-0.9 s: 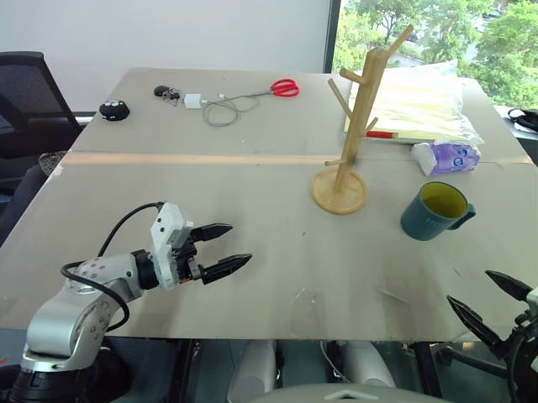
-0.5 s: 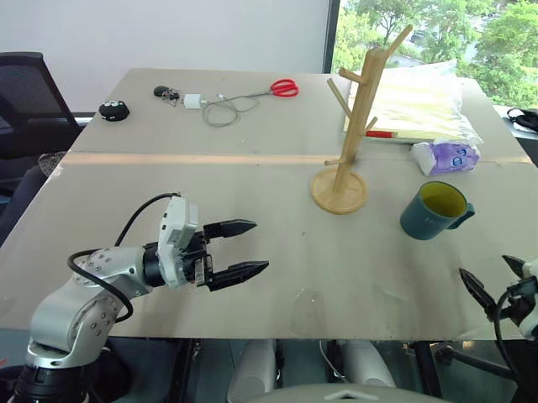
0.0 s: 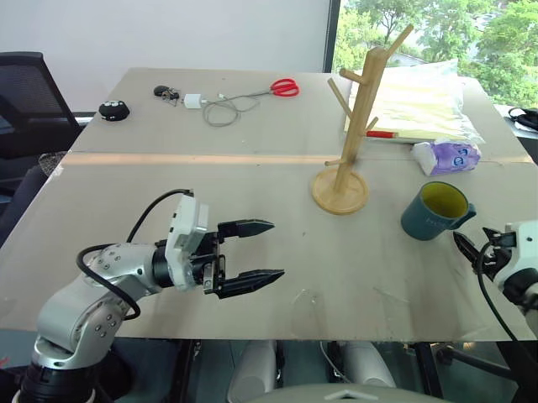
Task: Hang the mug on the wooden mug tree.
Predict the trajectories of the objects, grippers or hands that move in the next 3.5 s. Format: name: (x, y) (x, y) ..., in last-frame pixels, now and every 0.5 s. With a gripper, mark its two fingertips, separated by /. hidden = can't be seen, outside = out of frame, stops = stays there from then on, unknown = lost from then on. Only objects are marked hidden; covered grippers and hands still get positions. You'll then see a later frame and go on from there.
teal mug with yellow-green interior: (435, 211) (431, 209) (429, 211) (412, 185) (380, 167) (378, 164) (377, 160) (369, 160)
left gripper: (274, 225)/(284, 271) (276, 220)/(287, 267) (275, 214)/(289, 260) (262, 204)/(278, 249) (261, 202)/(278, 248) (259, 203)/(277, 247) (256, 203)/(276, 246) (253, 202)/(274, 243)
right gripper: (453, 232)/(483, 228) (446, 221)/(465, 215) (443, 216)/(453, 210) (433, 178)/(438, 172) (401, 154)/(404, 148) (398, 151)/(400, 145) (395, 148)/(396, 142) (385, 147)/(387, 141)

